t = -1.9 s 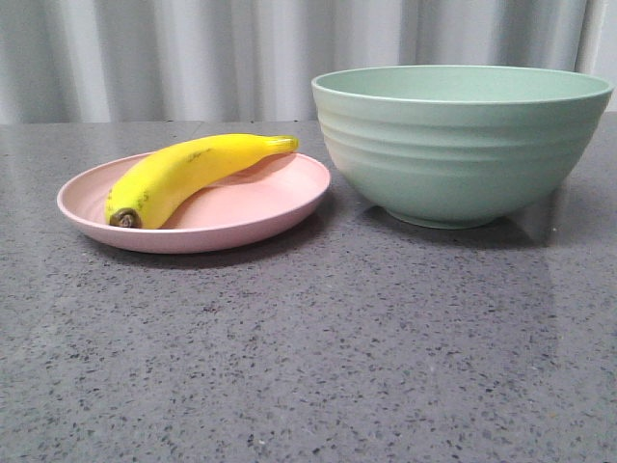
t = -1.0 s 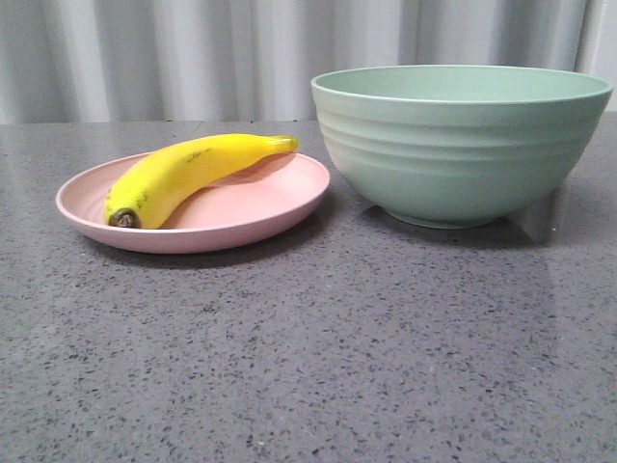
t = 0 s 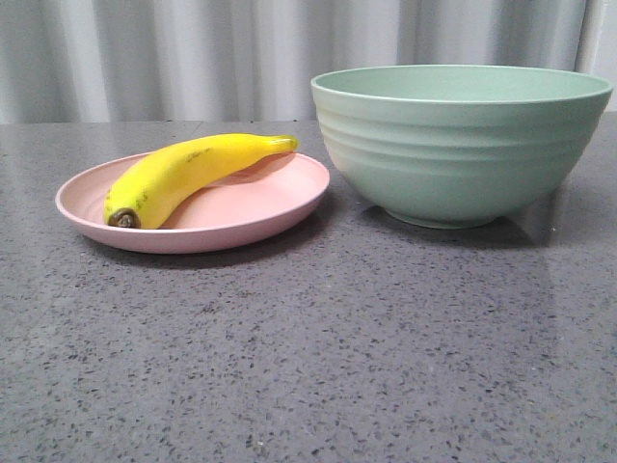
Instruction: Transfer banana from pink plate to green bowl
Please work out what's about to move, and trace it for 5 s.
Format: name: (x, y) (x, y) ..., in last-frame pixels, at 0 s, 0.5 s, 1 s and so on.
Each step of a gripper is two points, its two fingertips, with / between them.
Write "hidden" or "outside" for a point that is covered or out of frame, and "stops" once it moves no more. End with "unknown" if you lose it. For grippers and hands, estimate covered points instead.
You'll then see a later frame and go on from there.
left gripper: outside outside outside outside outside outside outside outside outside (90, 166)/(167, 146) (98, 198)/(174, 184)

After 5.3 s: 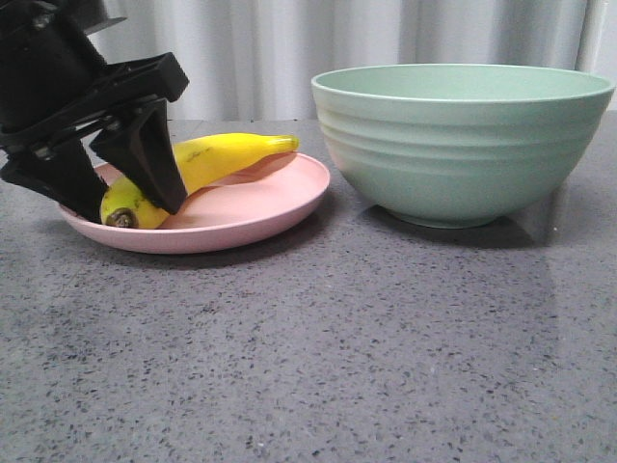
yellow banana: (190, 172) (202, 143) (169, 54) (193, 43) (244, 93) (280, 89) (309, 62) (318, 48) (345, 38) hidden (457, 45)
left gripper: (102, 217)/(177, 206) (106, 179)/(174, 177) (61, 83)/(132, 86) (57, 65)/(131, 84) (66, 110)/(144, 141) (62, 114)/(147, 147) (65, 95)/(154, 127) (64, 73)/(158, 110) (88, 53)/(170, 69) outside outside
right gripper: outside outside outside outside (420, 23)/(490, 17) (422, 28)/(503, 18) (444, 42)/(516, 27) (474, 57)/(516, 39) (489, 49)/(529, 31) outside (515, 56)/(582, 41)

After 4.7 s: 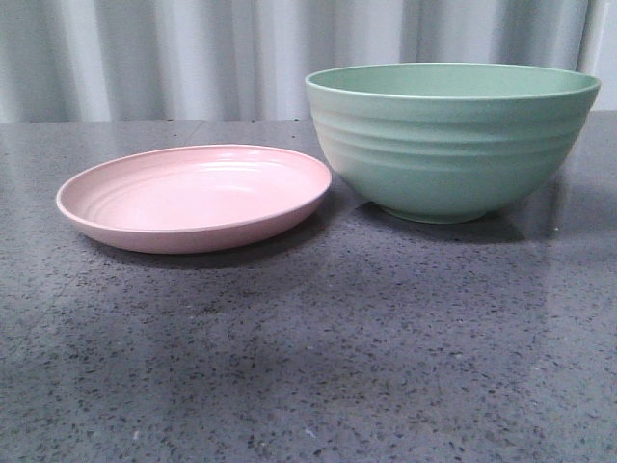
yellow banana: hidden (457, 45) (464, 85) (468, 108) stops
right gripper: outside (515, 56)/(582, 41) (508, 50)/(569, 40) outside outside outside outside outside outside outside outside

